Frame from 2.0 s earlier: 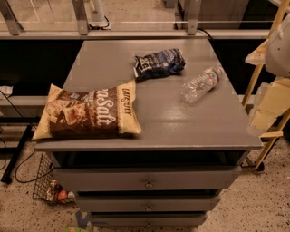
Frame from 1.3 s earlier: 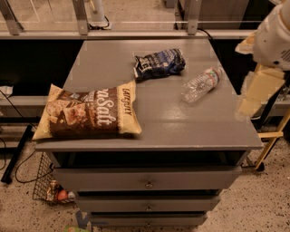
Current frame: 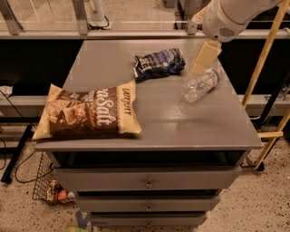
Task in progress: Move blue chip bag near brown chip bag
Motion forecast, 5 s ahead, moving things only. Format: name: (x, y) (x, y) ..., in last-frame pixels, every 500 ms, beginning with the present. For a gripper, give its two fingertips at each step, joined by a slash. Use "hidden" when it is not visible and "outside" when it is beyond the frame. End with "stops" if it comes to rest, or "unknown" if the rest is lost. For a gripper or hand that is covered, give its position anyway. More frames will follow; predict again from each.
robot gripper: (193, 77)/(192, 19) (179, 75)/(180, 19) (164, 73)/(167, 20) (154, 74)/(158, 22) (153, 78)/(156, 28) (151, 83)/(154, 33) (151, 82)/(154, 40) (150, 73)/(152, 51) (147, 69)/(148, 60) (145, 68)/(147, 60) (145, 65)/(146, 57)

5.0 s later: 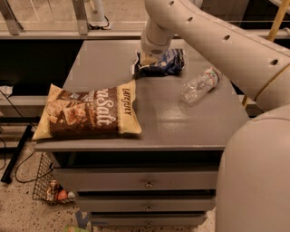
blue chip bag: (159, 63) (159, 63) (159, 63) (159, 63) (159, 63) (159, 63) (159, 62) (158, 60) (158, 59) (156, 51) (141, 39)
robot gripper: (145, 65)/(146, 57) (144, 64)/(146, 55) (145, 70)/(147, 52) (146, 79)/(149, 47) (147, 88)/(150, 42) (146, 86)/(150, 46) (145, 75)/(148, 58) (145, 71)/(146, 62) (145, 70)/(146, 62) (140, 47)/(140, 40) (126, 34)/(124, 27)

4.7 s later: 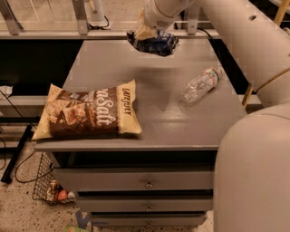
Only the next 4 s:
blue chip bag: (153, 43) (135, 38) (119, 39) (105, 48) (100, 60) (98, 61) (95, 70) (93, 80) (93, 80)
robot gripper: (137, 39)/(136, 32) (121, 31)/(118, 24) (105, 32)/(101, 24) (91, 41)/(86, 33) (85, 55)/(80, 46) (83, 56)/(78, 47) (84, 63)/(75, 43) (90, 71)/(74, 34) (106, 75)/(84, 20)

